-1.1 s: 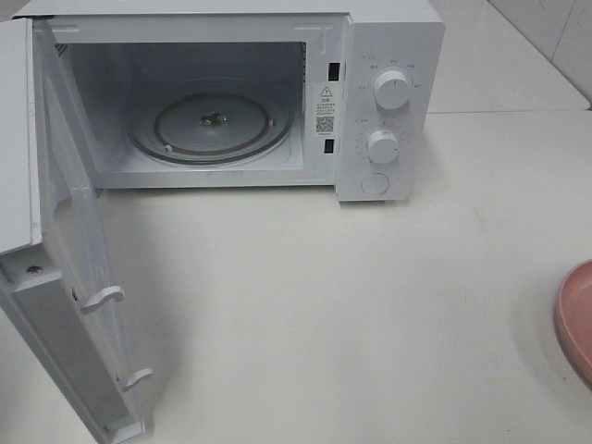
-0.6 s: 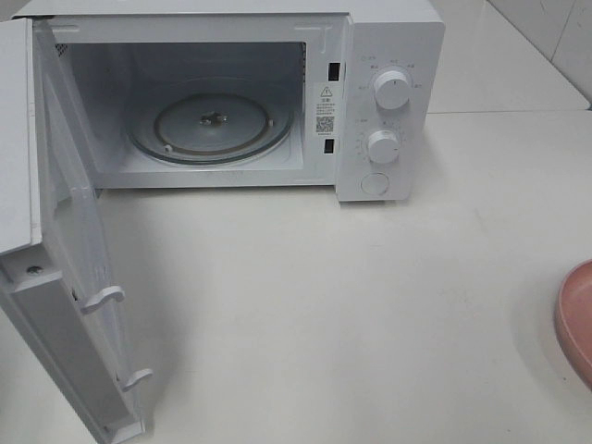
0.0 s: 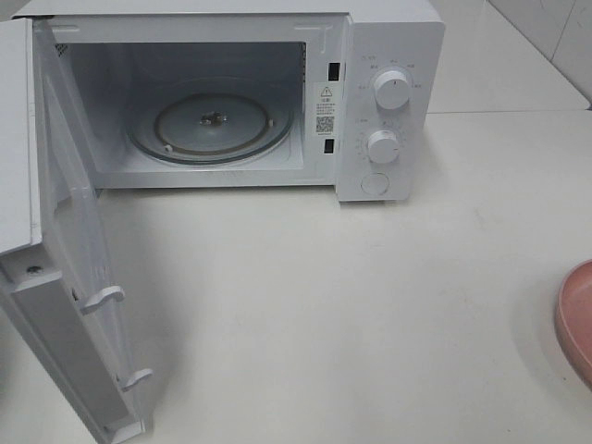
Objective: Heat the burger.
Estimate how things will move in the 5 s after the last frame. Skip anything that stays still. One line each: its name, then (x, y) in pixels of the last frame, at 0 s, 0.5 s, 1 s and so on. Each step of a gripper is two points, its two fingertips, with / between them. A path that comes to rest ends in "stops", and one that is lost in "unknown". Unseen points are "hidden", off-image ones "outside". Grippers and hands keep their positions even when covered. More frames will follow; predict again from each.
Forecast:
white microwave door: (59, 220) (61, 220) (65, 218) (118, 199) (162, 170) (184, 144) (188, 125) (188, 117) stops
black robot gripper: outside outside outside (80, 172)/(57, 240) (144, 162)/(133, 219) (196, 143)/(205, 191) (232, 108)/(264, 143) (268, 91)/(303, 126) (283, 88)/(319, 123) (308, 143)/(328, 176) (263, 207)/(271, 243)

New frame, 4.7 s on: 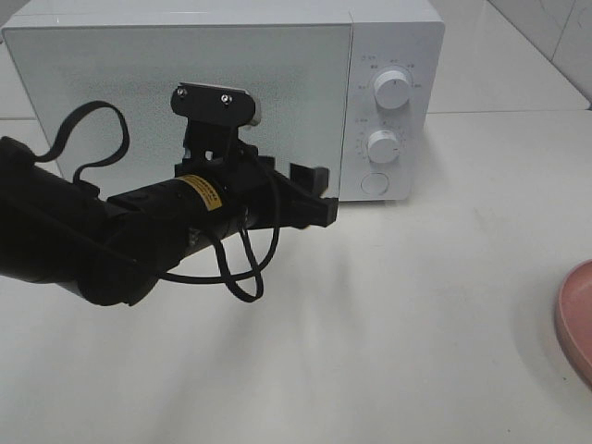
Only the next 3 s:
black robot gripper: (325, 179)/(335, 210) (222, 227)/(229, 265) (74, 214)/(86, 270) outside outside outside outside

